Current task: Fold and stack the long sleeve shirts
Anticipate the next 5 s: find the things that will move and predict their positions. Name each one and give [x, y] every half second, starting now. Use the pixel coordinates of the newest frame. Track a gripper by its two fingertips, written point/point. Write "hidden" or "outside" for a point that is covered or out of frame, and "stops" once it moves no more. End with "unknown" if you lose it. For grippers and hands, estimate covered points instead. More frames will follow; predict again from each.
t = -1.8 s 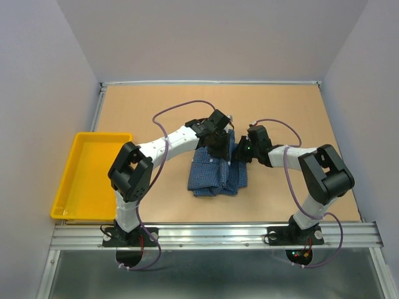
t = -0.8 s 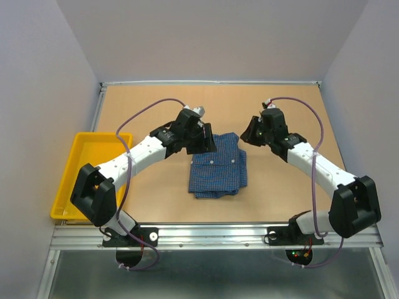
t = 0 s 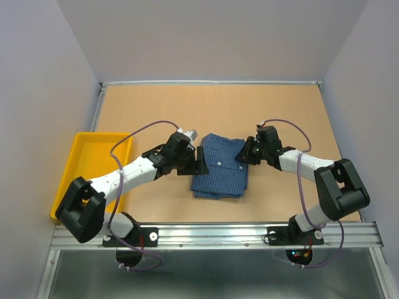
robot's left gripper: [195, 172]/[208, 172] [191, 186]/[204, 187] [197, 201]/[207, 201] [193, 203]/[202, 202] [193, 202]/[200, 199] [196, 198]/[201, 195] [199, 194]/[199, 193] [193, 183]/[193, 182] [182, 184]/[192, 173] [198, 134]/[208, 130] [215, 145]/[218, 145]
robot's right gripper: [235, 158]/[237, 160] [233, 154]/[238, 156] [224, 171]/[229, 173] [227, 180]/[232, 182] [229, 177]/[233, 180] [228, 180]/[232, 182] [228, 187]/[232, 189] [231, 200]/[235, 202] [232, 195]/[237, 197] [224, 137]/[229, 139] [237, 145]/[240, 148]

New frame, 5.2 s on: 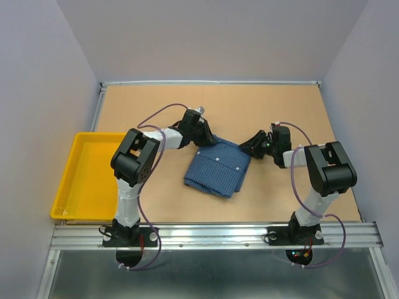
blue checked shirt: [218, 166] [218, 166] [216, 164] [214, 161] [216, 156] [220, 150] [225, 144] stops
robot's left gripper: [213, 143]/[216, 142] [215, 130]/[219, 128] [212, 137]/[216, 136] [202, 130]/[207, 127] [195, 163]/[199, 161] [199, 173]/[203, 172] [212, 160]/[217, 161] [224, 175]/[229, 176] [211, 159]/[225, 167] [215, 168]/[225, 183] [214, 165]/[221, 176]
robot's right gripper: [241, 146]/[243, 149] [239, 131]/[242, 134] [237, 145]/[240, 148] [239, 144]/[242, 147] [219, 158]/[222, 161] [229, 146]/[233, 147] [236, 135]/[240, 137] [243, 151]/[246, 153] [249, 141]/[258, 147] [255, 145]/[266, 151] [255, 151]/[266, 158]

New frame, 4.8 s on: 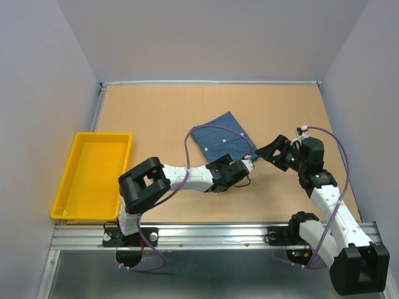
blue checked shirt: [225, 143] [224, 141] [226, 142] [229, 145] [231, 149] [231, 151] [230, 151] [239, 145] [277, 126] [297, 113] [255, 138]
robot's left gripper: [214, 166]/[222, 178] [216, 171]/[216, 171] [221, 172]/[221, 172] [229, 174]/[229, 174] [238, 174]/[238, 174] [243, 179]/[243, 179] [240, 175]/[244, 178] [187, 135]/[199, 137] [166, 138]/[178, 138] [165, 137]/[176, 136] [160, 134]/[171, 133]
robot's right gripper: [255, 151]/[266, 158] [256, 154]/[266, 163] [253, 159]/[261, 172] [249, 155]/[253, 170] [243, 153]/[247, 168] [242, 155]/[245, 164] [243, 162]/[243, 162] [251, 149]/[251, 149] [281, 122]/[281, 122] [290, 108]/[290, 108] [229, 152]/[229, 152]

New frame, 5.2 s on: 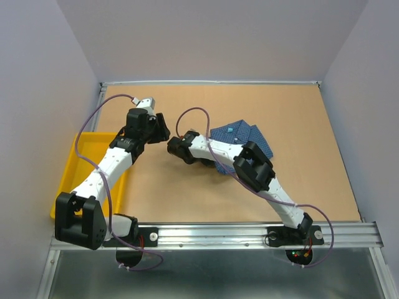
blue checked shirt: [238, 148] [235, 149] [234, 149] [234, 149] [234, 149] [234, 150] [232, 151] [231, 152] stops
robot's left gripper: [158, 133]/[169, 132] [152, 133]/[164, 130] [167, 142]/[177, 138] [192, 151]/[199, 147] [199, 153]/[201, 152] [201, 153]/[201, 153] [201, 153]/[201, 153] [201, 153]/[201, 153] [198, 157]/[198, 157] [185, 157]/[194, 153] [216, 144]/[216, 144]
robot's right gripper: [222, 155]/[224, 154] [206, 173]/[214, 163] [208, 147]/[220, 142] [205, 139]/[213, 137] [207, 145]/[212, 144] [208, 143]/[208, 143] [204, 141]/[204, 141] [200, 149]/[200, 149] [195, 150]/[205, 146] [236, 129]/[250, 129] [244, 135]/[256, 137]

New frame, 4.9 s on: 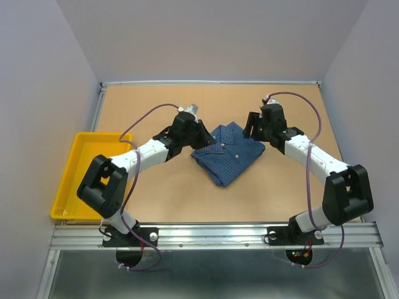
blue checked shirt: [228, 154] [222, 152] [211, 149] stops
robot's left gripper: [213, 142]/[215, 141] [199, 158]/[199, 158] [184, 133]/[191, 131] [178, 159]/[187, 156] [178, 160]/[188, 158] [184, 162]/[184, 162] [185, 143]/[194, 141] [197, 140]/[204, 137] [194, 135]/[201, 133] [185, 159]/[192, 156] [181, 160]/[188, 157]
robot's right gripper: [245, 132]/[257, 134] [241, 155]/[252, 157] [221, 158]/[231, 160] [223, 136]/[233, 138] [219, 137]/[228, 139] [227, 142]/[236, 145] [220, 134]/[227, 137] [229, 132]/[234, 136] [236, 124]/[239, 127] [217, 156]/[221, 159] [229, 158]/[233, 162]

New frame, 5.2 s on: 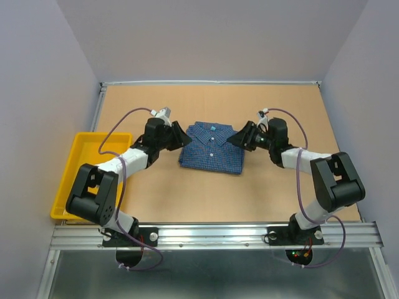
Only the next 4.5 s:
robot's left gripper: [185, 141]/[192, 138] [195, 133]/[201, 131] [186, 117]/[195, 115] [185, 128]/[193, 127] [188, 128]/[193, 127] [191, 129]/[191, 129] [190, 129]/[190, 129] [190, 129]/[190, 129] [188, 130]/[188, 130] [180, 128]/[186, 126]
robot's right gripper: [227, 141]/[231, 143] [221, 130]/[226, 134] [238, 120]/[244, 123] [239, 136]/[244, 139] [237, 135]/[241, 137] [238, 138]/[238, 138] [240, 134]/[240, 134] [242, 135]/[242, 135] [243, 135]/[243, 135] [242, 134]/[245, 135]

